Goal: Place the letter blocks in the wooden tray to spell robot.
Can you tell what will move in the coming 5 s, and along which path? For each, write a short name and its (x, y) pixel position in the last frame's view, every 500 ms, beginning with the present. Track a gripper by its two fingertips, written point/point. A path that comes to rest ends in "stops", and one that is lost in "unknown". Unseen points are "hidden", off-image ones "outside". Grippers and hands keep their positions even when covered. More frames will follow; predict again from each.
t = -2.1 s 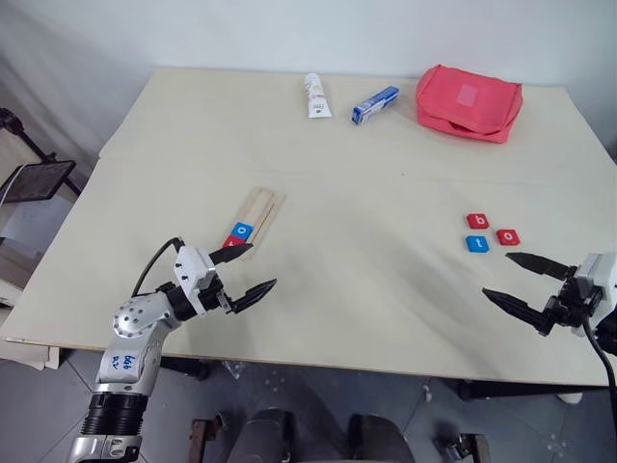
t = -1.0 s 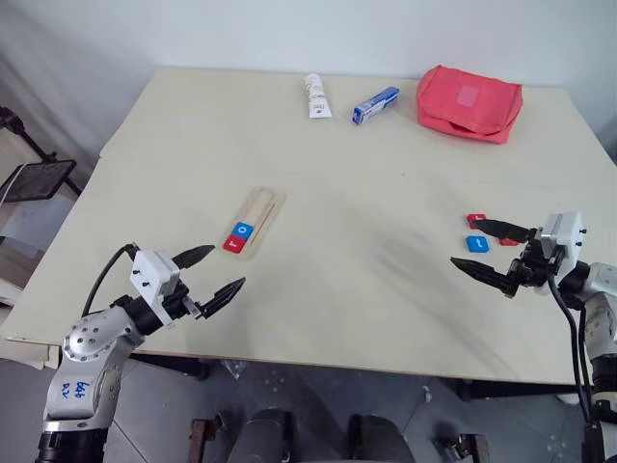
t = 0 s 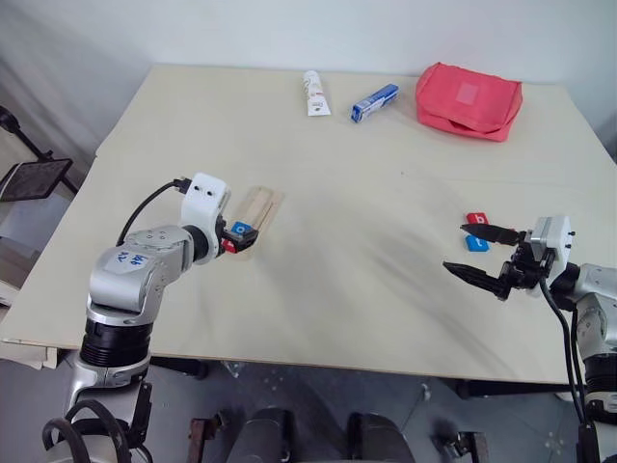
wooden tray: (254, 223) (256, 221) (258, 220) (273, 206) (334, 240) (395, 274) (397, 282) stops
red letter r block: (233, 244) (236, 241) (236, 240) (244, 224) (298, 246) (353, 269) stops
blue letter o block: (242, 231) (244, 229) (245, 228) (257, 214) (315, 242) (372, 269) (376, 276) stops
left gripper: (222, 218)/(257, 232) (222, 232)/(255, 243) (223, 232)/(257, 244) (233, 217)/(265, 234) (294, 236)/(315, 262) (355, 256)/(365, 289) (362, 255)/(372, 299) (366, 213)/(374, 260) (338, 215)/(346, 263) (312, 238)/(318, 286) (298, 253)/(303, 299)
right gripper: (460, 227)/(443, 263) (459, 229)/(441, 266) (457, 232)/(441, 268) (458, 226)/(441, 262) (483, 248)/(464, 286) (509, 270)/(487, 310) (511, 270)/(486, 310) (517, 265)/(488, 301) (524, 260)/(489, 286) (532, 259)/(491, 276) (533, 251)/(491, 263)

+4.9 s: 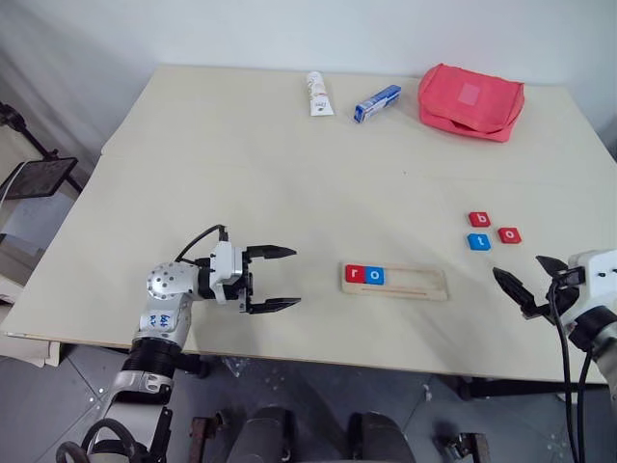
red letter b block: (479, 219) (470, 215) (473, 216) (473, 216) (473, 216) (483, 217) (481, 281) (482, 292) (480, 295) (480, 295) (479, 285)
left gripper: (297, 253)/(302, 299) (303, 252)/(308, 300) (303, 257)/(311, 307) (299, 257)/(310, 307) (298, 256)/(309, 306) (288, 259)/(298, 307) (294, 257)/(298, 305) (300, 259)/(303, 310) (307, 259)/(310, 311) stops
right gripper: (536, 257)/(494, 268) (522, 230)/(482, 242) (501, 214)/(460, 223) (492, 210)/(455, 218) (485, 211)/(461, 216) (495, 214)/(470, 220) (494, 278)/(469, 281) (495, 288)/(469, 288) (501, 289)/(455, 297) (496, 282)/(479, 321) (487, 270)/(477, 303)

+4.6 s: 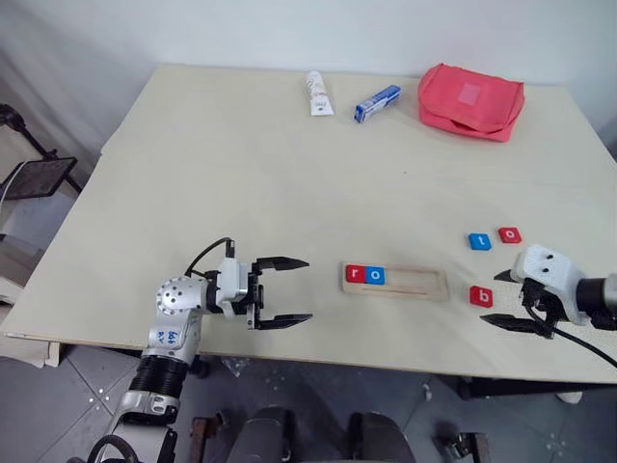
red letter b block: (480, 295) (478, 283) (477, 271) (430, 268) (395, 271) stops
right gripper: (493, 278)/(479, 316) (486, 268)/(477, 299) (479, 259)/(474, 282) (431, 256)/(427, 278) (396, 259)/(393, 281) (399, 262)/(396, 285) (397, 257)/(395, 297) (451, 261)/(437, 294) (517, 266)/(487, 290) (554, 267)/(515, 285) (554, 255)/(513, 265)

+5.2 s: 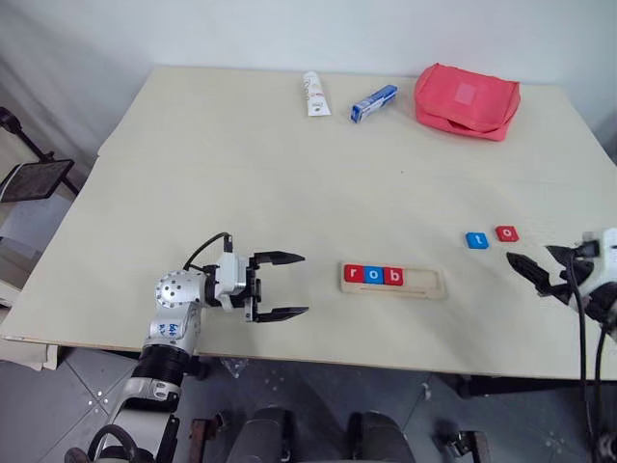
red letter o block: (506, 233) (511, 235) (508, 232) (505, 248) (499, 272) (493, 295) (493, 295) (493, 295) (493, 298) (467, 290) (441, 282)
left gripper: (306, 258)/(308, 308) (306, 258)/(310, 309) (306, 257)/(311, 307) (307, 259)/(311, 310) (305, 263)/(309, 313) (303, 266)/(308, 316) (306, 265)/(308, 315) (301, 268)/(307, 318) (299, 269)/(306, 319) (302, 269)/(308, 320) (305, 269)/(310, 320)
right gripper: (546, 246)/(507, 253) (532, 229)/(492, 230) (521, 231)/(497, 231) (518, 246)/(493, 248) (513, 268)/(480, 270) (508, 290)/(467, 292) (502, 283)/(475, 317) (491, 276)/(489, 316) (495, 287)/(493, 310) (468, 279)/(467, 301) (442, 271)/(442, 292)

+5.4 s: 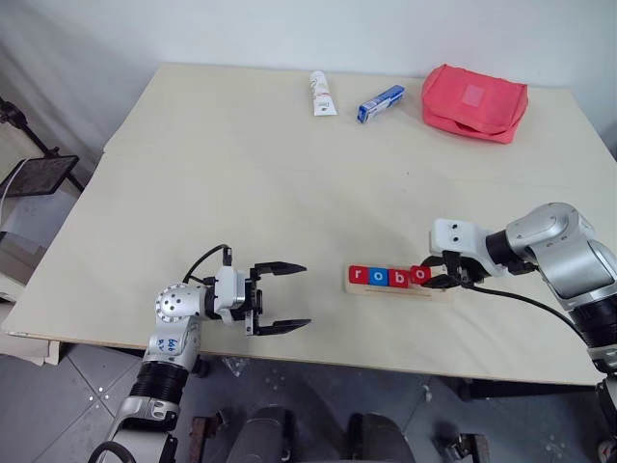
blue letter t block: hidden hidden hidden (480, 242) (483, 244) (491, 247) (484, 272) (477, 297) stops
left gripper: (308, 269)/(311, 320) (308, 268)/(312, 319) (309, 267)/(313, 318) (310, 266)/(314, 317) (310, 267)/(312, 318) (309, 268)/(310, 319) (301, 263)/(303, 313) (293, 258)/(296, 306) (295, 254)/(297, 302) (298, 253)/(299, 302) (298, 256)/(298, 308)
right gripper: (421, 264)/(421, 285) (428, 254)/(426, 284) (461, 242)/(443, 272) (500, 237)/(463, 249) (498, 237)/(464, 241) (501, 242)/(476, 245) (496, 265)/(472, 266) (492, 288)/(468, 287) (503, 278)/(473, 296) (501, 271)/(481, 308) (485, 282)/(475, 316)

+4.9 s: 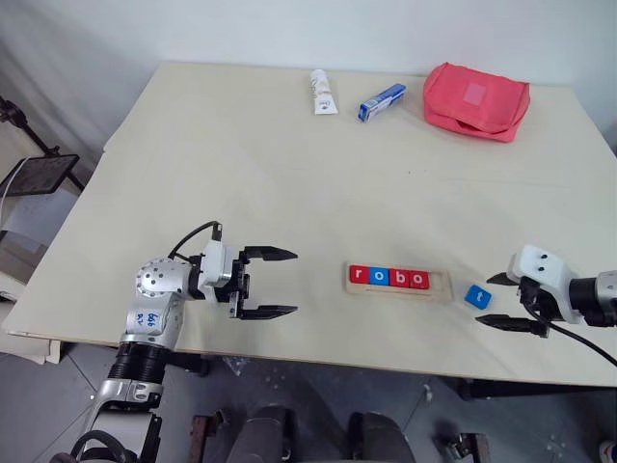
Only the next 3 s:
blue letter t block: (478, 297) (476, 296) (471, 266) (440, 271) (445, 280) (438, 280) (437, 281)
right gripper: (486, 281)/(474, 318) (483, 288)/(476, 309) (479, 258)/(471, 279) (444, 259)/(442, 282) (450, 266)/(448, 289) (440, 262)/(442, 296) (449, 260)/(448, 301)

